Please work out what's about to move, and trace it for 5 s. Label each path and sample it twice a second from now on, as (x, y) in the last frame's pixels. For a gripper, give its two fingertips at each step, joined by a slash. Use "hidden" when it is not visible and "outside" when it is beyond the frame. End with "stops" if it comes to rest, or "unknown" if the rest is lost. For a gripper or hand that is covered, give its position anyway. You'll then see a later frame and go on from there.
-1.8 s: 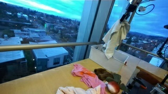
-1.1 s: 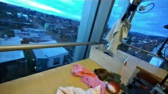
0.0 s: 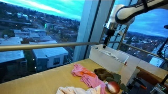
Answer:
pink cloth with orange patch: (88, 78) (88, 78) (87, 78) (84, 78) (83, 77) (88, 66) (99, 48) (108, 40) (116, 43) (113, 55) (113, 55)
gripper: (106, 46)/(104, 48) (100, 62)/(99, 66) (94, 75)/(93, 82) (89, 79)/(89, 85) (87, 82)/(87, 82) (90, 63)/(90, 63) (100, 42)/(100, 42) (115, 30)/(115, 30) (119, 36)/(119, 36) (117, 37)/(115, 38) (109, 50)/(107, 53)

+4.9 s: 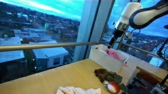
brown plush toy: (105, 75) (105, 75) (105, 75) (105, 75) (105, 75) (105, 75) (104, 75) (99, 67) (109, 47) (115, 42) (118, 42)
plush radish with green leaves: (115, 84) (115, 84) (115, 84) (115, 84) (115, 84) (115, 84) (114, 84) (112, 84) stops
gripper: (111, 45)/(109, 48) (106, 61)/(103, 66) (104, 68)/(102, 74) (105, 68)/(102, 74) (106, 68)/(103, 73) (105, 72)/(103, 76) (102, 74)/(101, 75) (95, 66)/(94, 67) (105, 46)/(104, 46) (115, 37)/(115, 37) (117, 39)/(116, 39)

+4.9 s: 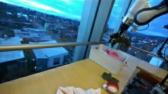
brown plush toy: (119, 40) (112, 54) (112, 54) (112, 54) (112, 54) (112, 54) (112, 54) (112, 54) (112, 54) hidden hidden
plush radish with green leaves: (111, 83) (111, 83) (111, 83) (111, 83) (111, 83) (111, 84) (112, 84) (113, 85) (113, 84) (115, 84) (114, 82)
gripper: (116, 39)/(115, 39) (118, 37)/(115, 38) (115, 38)/(111, 41) (109, 56)/(105, 60) (108, 69)/(105, 74) (111, 75)/(107, 82) (112, 81)/(108, 89) (112, 82)/(108, 89) (113, 81)/(110, 88) (115, 80)/(112, 88) (116, 82)/(114, 89)

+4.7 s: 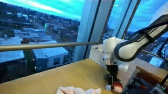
plush radish with green leaves: (115, 84) (113, 81) (111, 78) (108, 71) (112, 47) (117, 40) (117, 48) (118, 57) (117, 58) hidden hidden
gripper: (115, 81)/(113, 88) (116, 83)/(114, 89) (114, 84)/(114, 86) (108, 71)/(108, 72) (113, 45)/(112, 46) (118, 38)/(117, 38) (119, 40)/(117, 41) (114, 41)/(110, 45) (100, 54)/(98, 60) (89, 72)/(88, 81) (77, 91)/outside

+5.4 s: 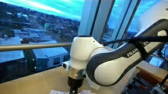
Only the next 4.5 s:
pale peach cloth: (72, 93) (78, 83) (88, 60) (100, 39) (110, 35) (112, 40) (110, 46) (109, 52) stops
gripper: outside (77, 84)/(77, 86) (88, 57)/(88, 58) (101, 37)/(101, 37) (112, 32)/(112, 32) (114, 37)/(112, 38) (114, 36)/(111, 37) (111, 44)/(107, 45) stops

